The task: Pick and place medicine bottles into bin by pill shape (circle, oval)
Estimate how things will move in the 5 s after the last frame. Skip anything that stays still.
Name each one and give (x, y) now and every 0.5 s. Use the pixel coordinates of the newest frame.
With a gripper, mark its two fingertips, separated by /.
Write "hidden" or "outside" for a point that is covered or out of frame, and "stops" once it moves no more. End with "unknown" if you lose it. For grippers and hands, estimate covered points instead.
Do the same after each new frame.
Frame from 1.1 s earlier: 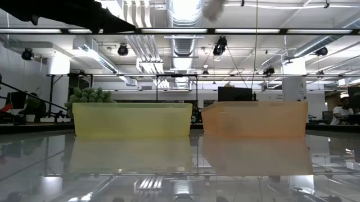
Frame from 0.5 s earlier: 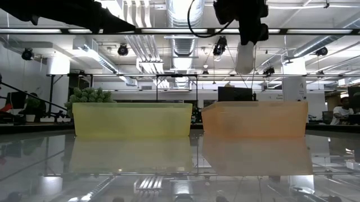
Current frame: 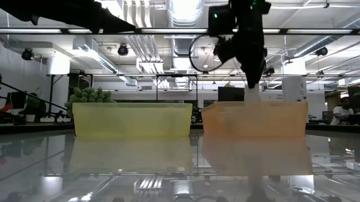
robot's left gripper: (129, 25)/(131, 26) (129, 25)/(131, 26) (129, 26)/(131, 26) (114, 7)/(108, 3) (90, 21)/(85, 16) (87, 38)/(83, 34) (88, 46)/(87, 46) (90, 54)/(89, 54) (90, 59)/(89, 59) (91, 63)/(89, 62) (91, 63)/(90, 63)
robot's right gripper: (238, 86)/(239, 89) (245, 108)/(247, 109) (240, 90)/(243, 93) (236, 30)/(233, 33) (273, 20)/(266, 23) (282, 32)/(278, 33) (278, 57)/(277, 57) stops

